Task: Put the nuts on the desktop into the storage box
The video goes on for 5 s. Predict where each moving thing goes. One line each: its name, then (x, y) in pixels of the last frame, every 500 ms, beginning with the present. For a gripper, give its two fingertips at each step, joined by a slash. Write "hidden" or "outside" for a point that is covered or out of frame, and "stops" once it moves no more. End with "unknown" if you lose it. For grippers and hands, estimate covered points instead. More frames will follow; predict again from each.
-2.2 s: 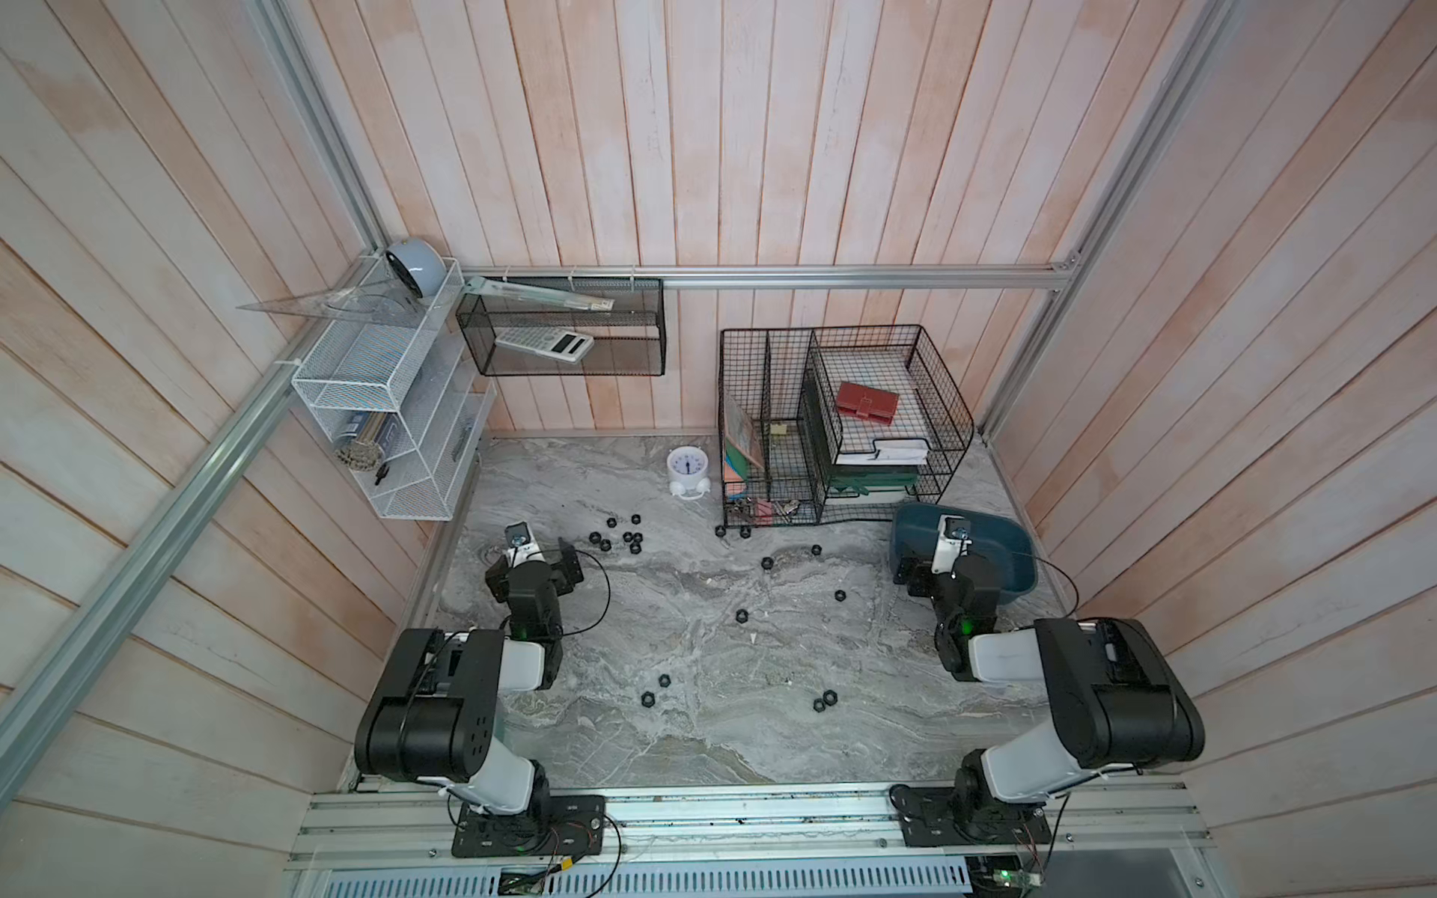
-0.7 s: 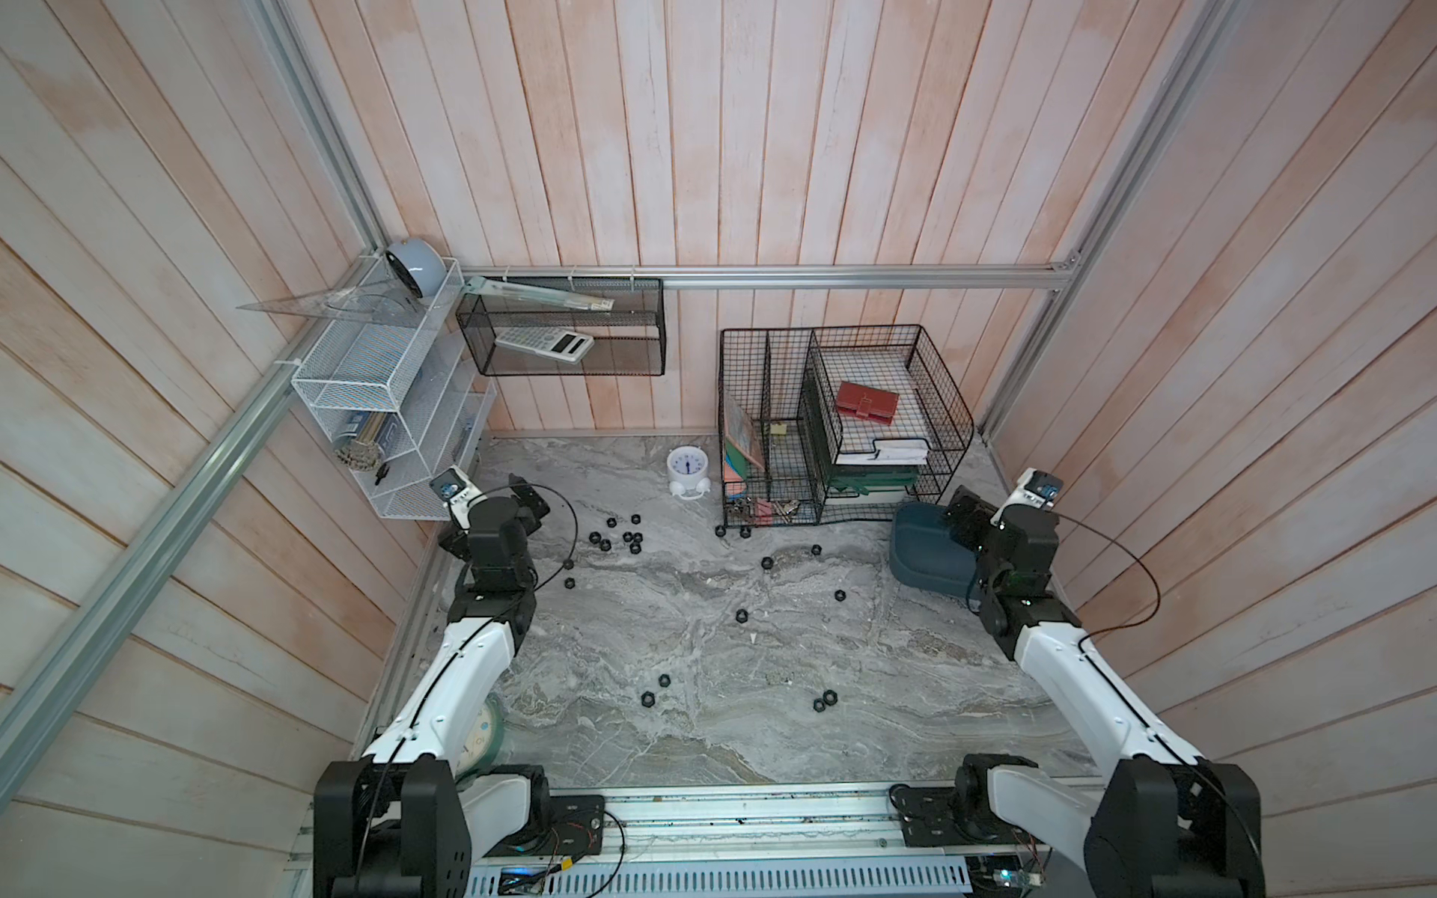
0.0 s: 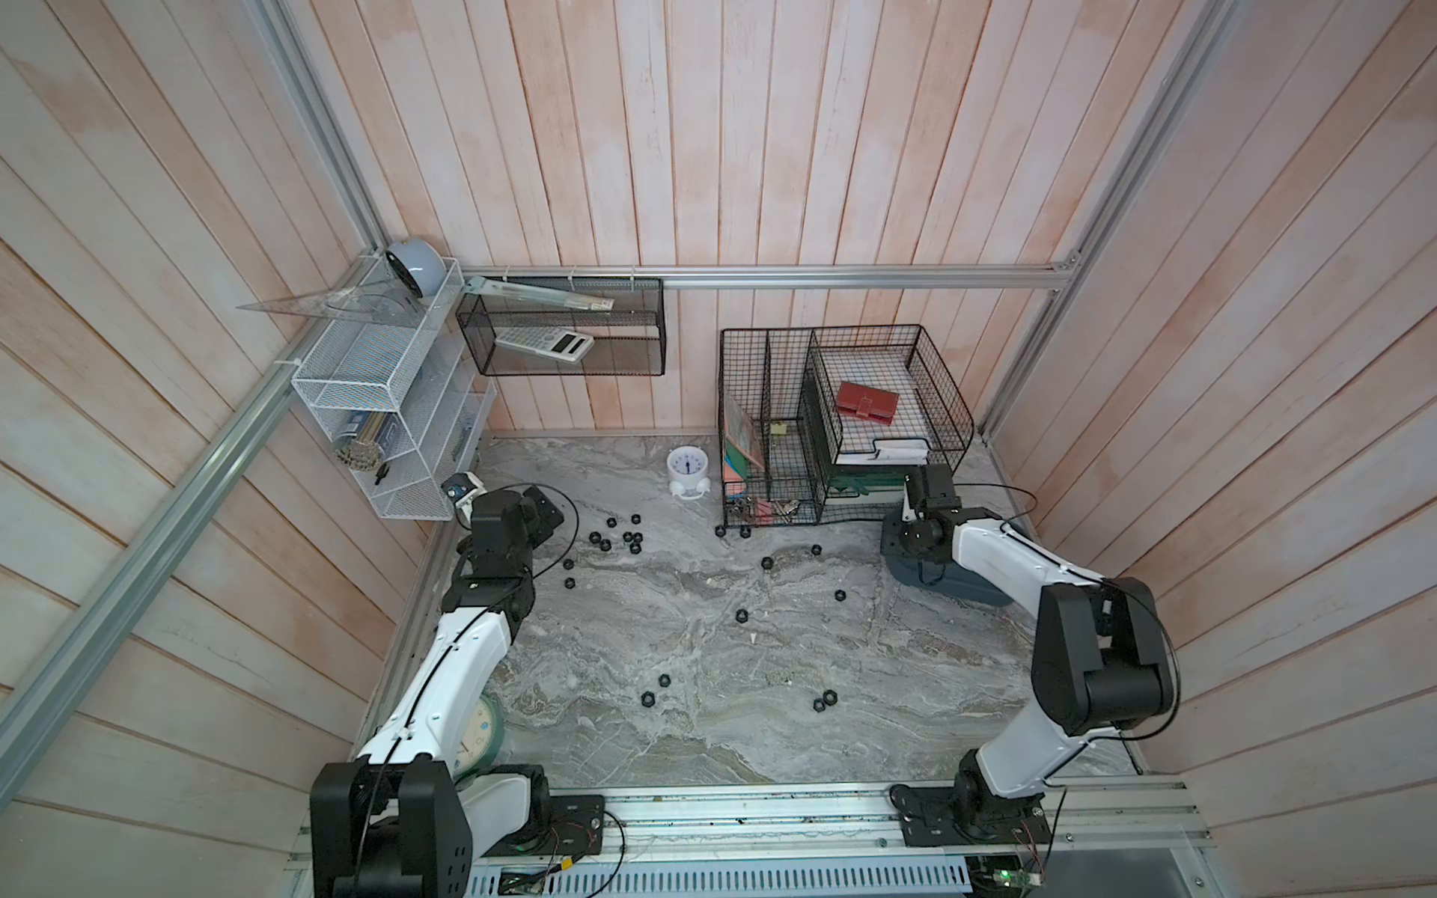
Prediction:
dark teal storage box: (952, 559) (941, 567) (910, 568) (866, 564) (822, 561) (808, 558) (815, 555) (821, 553) stops
small black nut: (766, 561) (766, 561) hidden hidden hidden hidden hidden (730, 563) stops
small black nut: (815, 550) (815, 550) hidden hidden hidden hidden hidden (739, 539) stops
small black nut: (840, 595) (840, 595) (833, 598) (821, 603) (809, 609) stops
robot's left gripper: (490, 529)/(537, 493) (493, 529)/(540, 493) (492, 531)/(539, 495) (489, 540)/(539, 504) (494, 550)/(545, 515) (499, 551)/(549, 517) (509, 547)/(558, 514) (512, 548)/(560, 514) (535, 551)/(584, 520) (622, 536)/(671, 521) (676, 513)/(711, 514)
robot's right gripper: (884, 540)/(915, 544) (876, 559)/(884, 558) (848, 580)/(854, 579) (786, 578)/(792, 576) (735, 582)/(740, 580) (774, 580)/(780, 579) (774, 574)/(780, 572) (751, 577)/(768, 571) (749, 555)/(801, 542) (793, 553)/(848, 548) (816, 538)/(872, 539)

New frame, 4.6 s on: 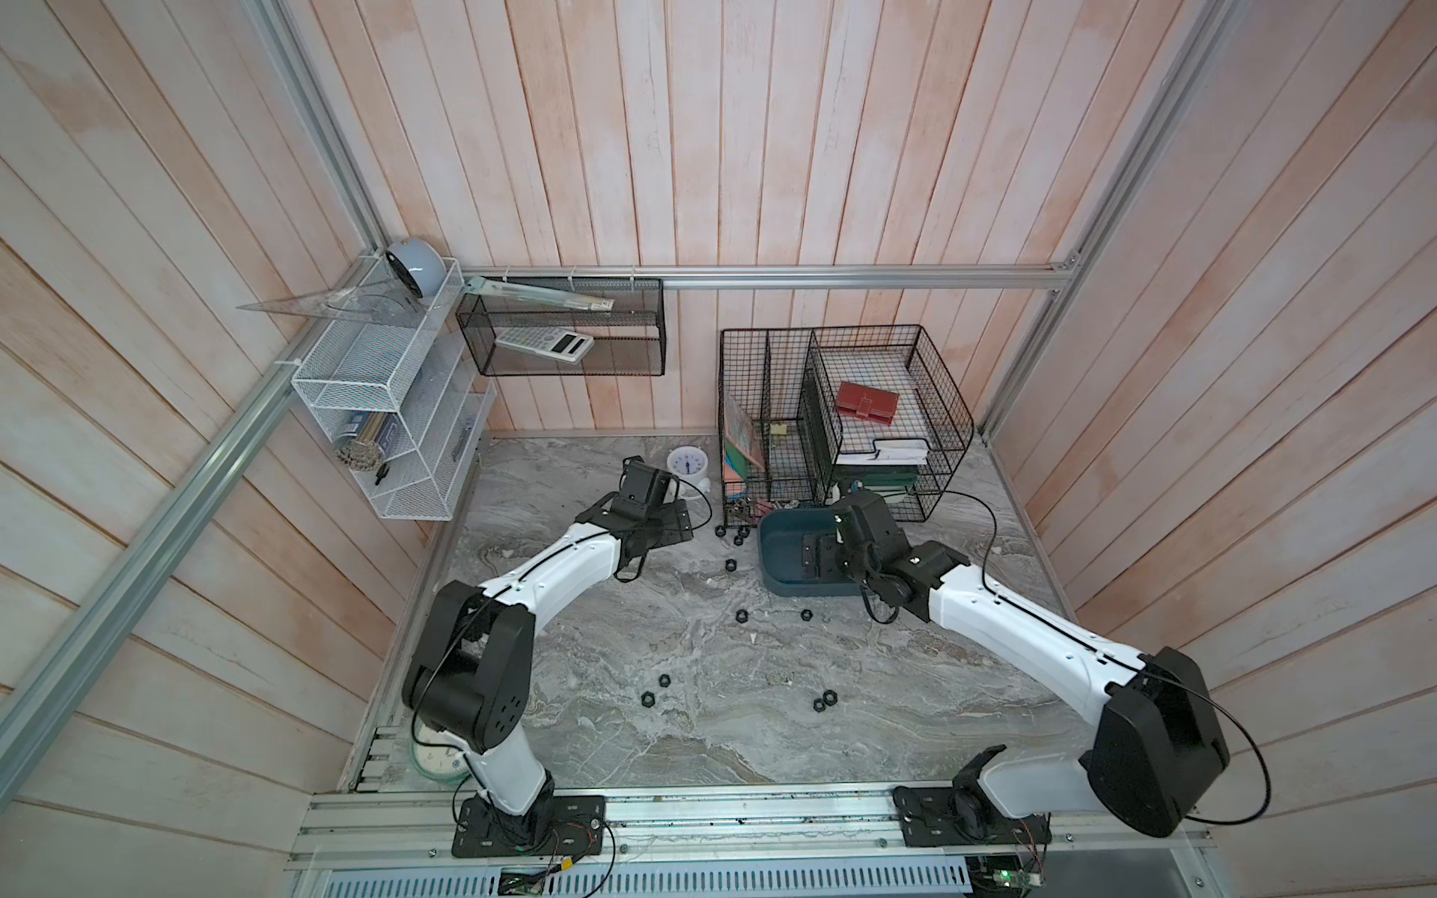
small black nut: (718, 530) (718, 530) hidden hidden hidden hidden hidden hidden hidden (786, 555) (786, 555)
robot's left gripper: (637, 531)/(683, 520) (682, 510)/(715, 511) (702, 525)/(729, 529) (708, 526)/(731, 530) (710, 529)/(721, 531) (701, 519)/(712, 521) (767, 520)/(779, 523) (784, 533)/(795, 537) (772, 528)/(807, 538) (727, 494)/(780, 497) (687, 521)/(738, 520)
robot's right gripper: (802, 548)/(857, 546) (817, 538)/(873, 538) (829, 537)/(886, 538) (833, 539)/(889, 540) (830, 539)/(887, 541) (819, 542)/(873, 544) (825, 557)/(879, 559) (848, 577)/(904, 580) (845, 582)/(900, 583) (825, 574)/(877, 574) (805, 558)/(854, 556)

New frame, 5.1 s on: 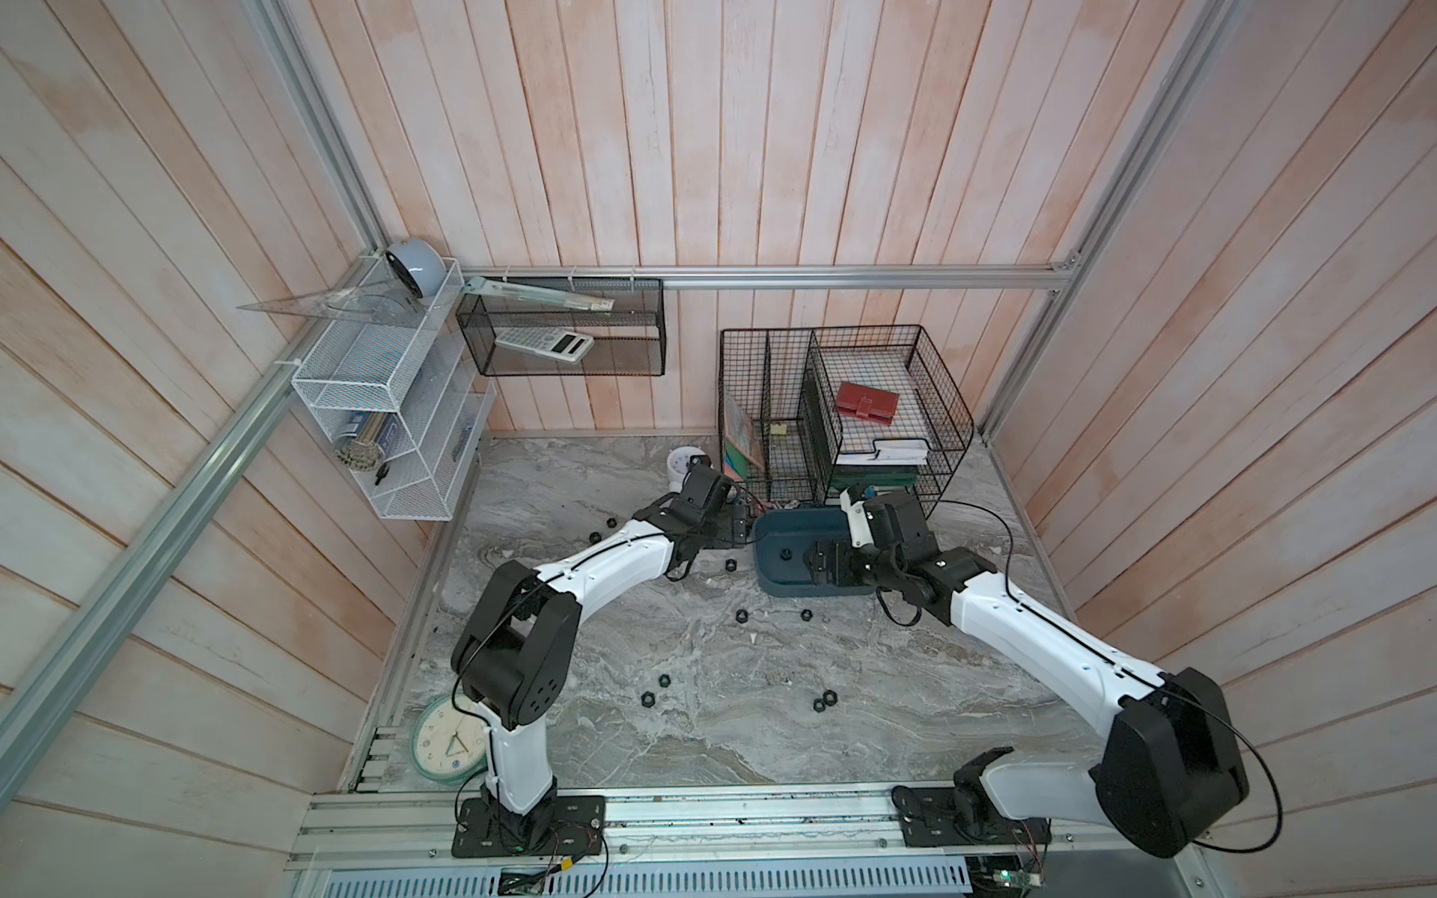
robot's left gripper: (688, 524)/(738, 523) (695, 537)/(742, 537) (706, 536)/(751, 537) (708, 530)/(754, 531) (679, 541)/(726, 541) (672, 539)/(716, 536) (701, 533)/(730, 533) (708, 532)/(733, 535) (714, 531)/(726, 533) (707, 531)/(719, 533) (756, 518)/(768, 521)

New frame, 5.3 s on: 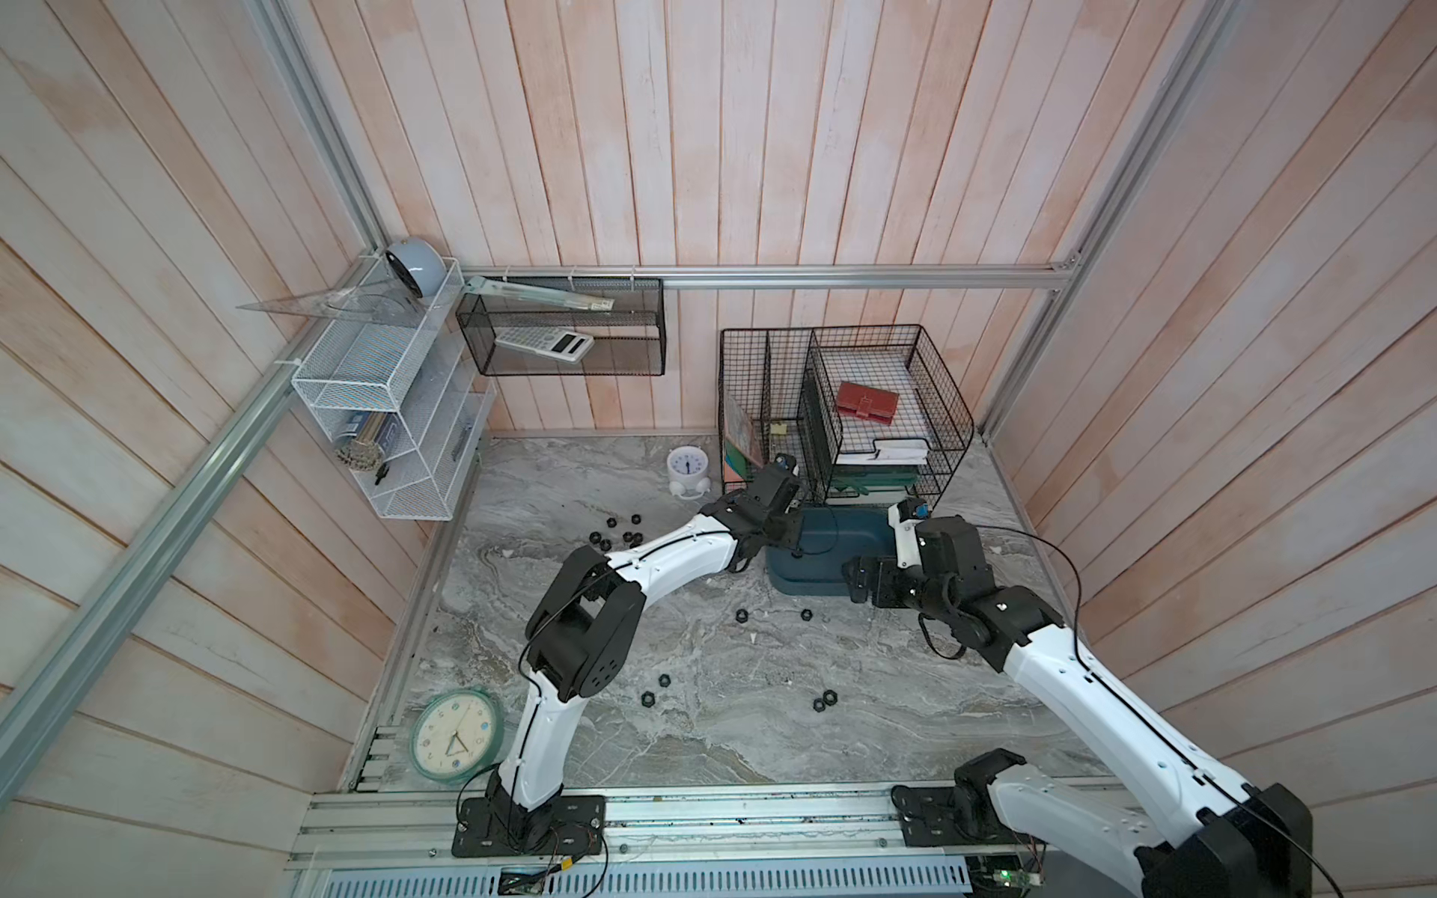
robot's left gripper: (781, 519)/(792, 522) (784, 528)/(797, 532) (767, 515)/(809, 526) (714, 502)/(767, 507) (697, 530)/(741, 532) (709, 558)/(735, 560) (715, 559)/(740, 561) (724, 562)/(738, 564) (720, 554)/(732, 555) (755, 516)/(767, 518) (769, 543)/(781, 546)
robot's right gripper: (843, 568)/(896, 570) (849, 574)/(903, 576) (842, 573)/(895, 576) (812, 561)/(859, 562) (801, 558)/(846, 558) (802, 558)/(848, 558) (804, 559)/(850, 559) (806, 557)/(853, 557) (809, 555)/(856, 555) (820, 559)/(869, 560) (836, 567)/(887, 569)

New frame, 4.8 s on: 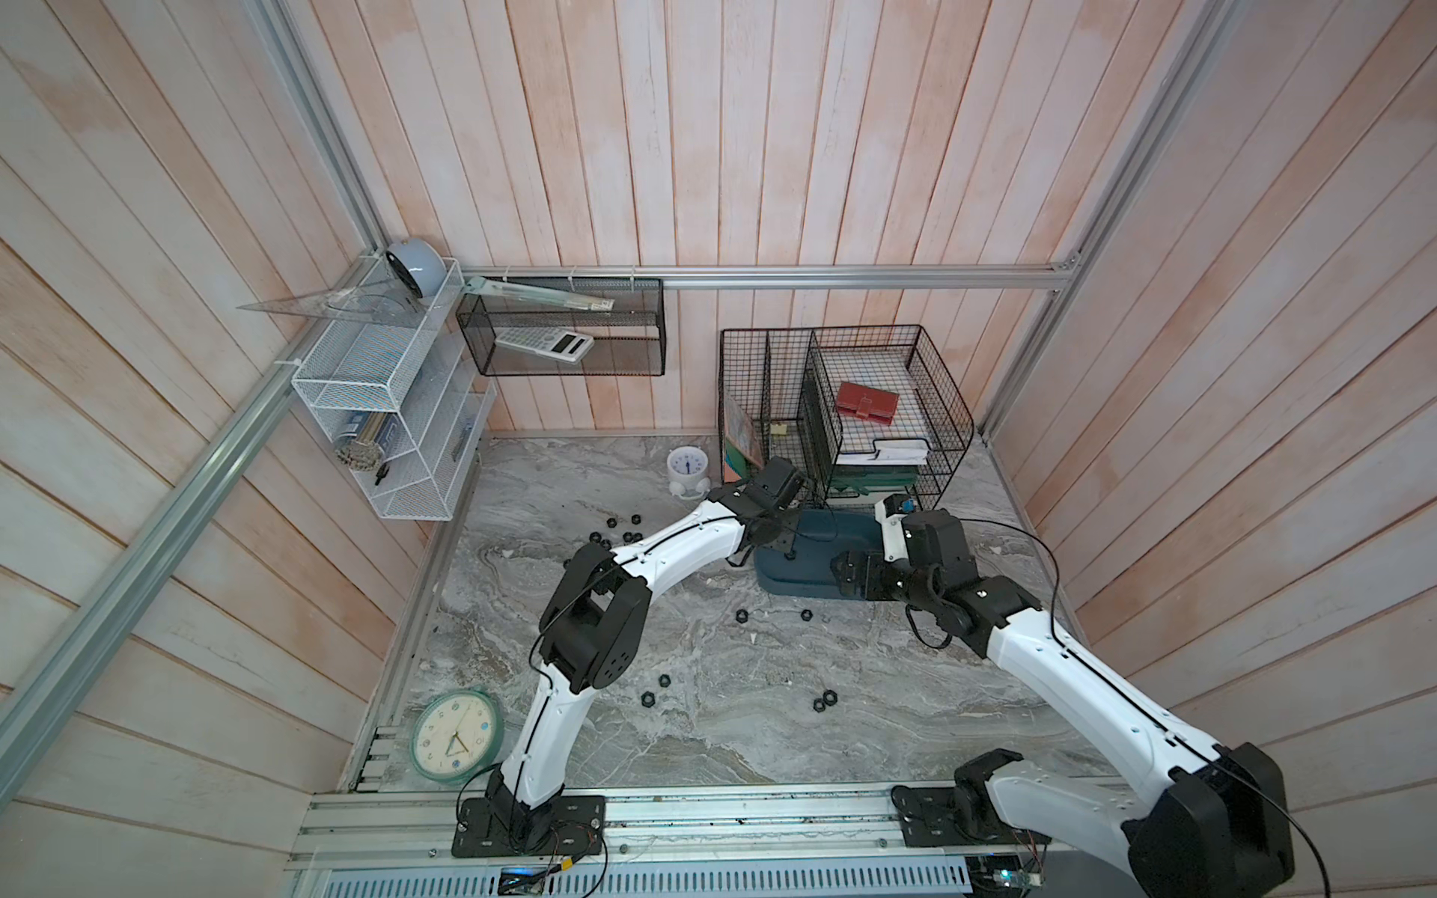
robot's left gripper: (769, 528)/(781, 531) (766, 540)/(788, 546) (755, 519)/(791, 527) (694, 506)/(745, 504) (667, 527)/(715, 516) (678, 543)/(706, 535) (685, 546)/(709, 540) (692, 548)/(706, 545) (695, 548)/(705, 546) (721, 530)/(731, 529) (768, 520)/(779, 520)
robot's right gripper: (831, 564)/(882, 565) (837, 567)/(889, 569) (834, 568)/(885, 570) (814, 564)/(863, 564) (800, 566)/(848, 564) (800, 566)/(849, 563) (802, 566)/(850, 563) (803, 565)/(851, 562) (804, 563)/(853, 560) (816, 566)/(867, 564) (838, 579)/(891, 578)

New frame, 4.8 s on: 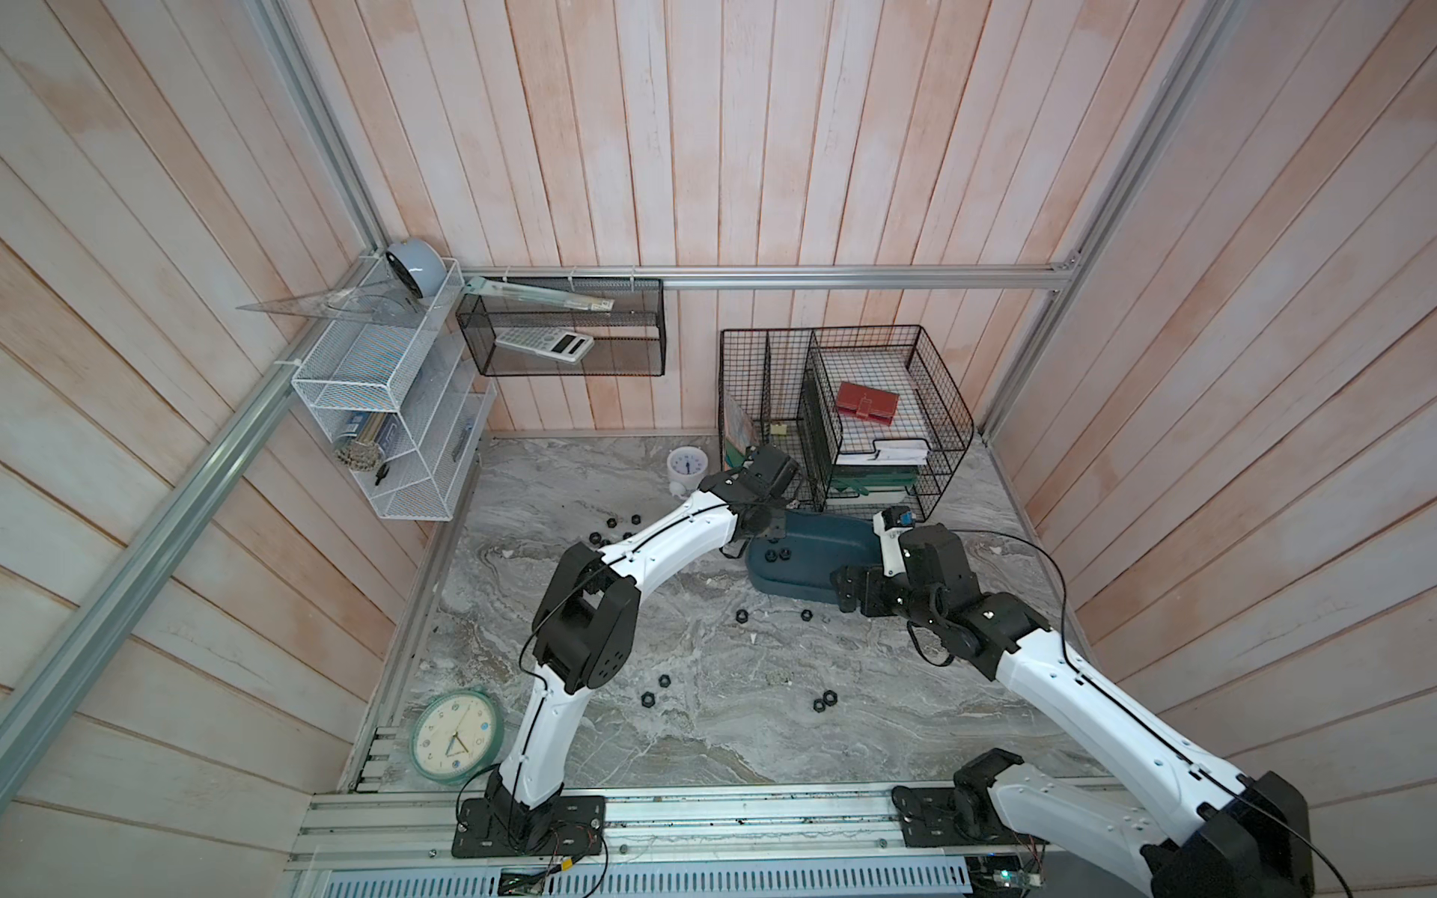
robot's left gripper: (755, 521)/(766, 521) (779, 530)/(789, 531) (787, 528)/(805, 531) (775, 523)/(809, 528) (726, 516)/(780, 518) (699, 572)/(753, 573) (716, 607)/(752, 609) (725, 610)/(753, 613) (729, 614)/(749, 616) (732, 610)/(744, 612) (749, 548)/(761, 549)
robot's right gripper: (831, 576)/(883, 575) (849, 585)/(904, 586) (855, 590)/(911, 592) (851, 589)/(906, 591) (830, 585)/(882, 586) (816, 584)/(866, 583) (820, 589)/(869, 589) (826, 596)/(876, 596) stops

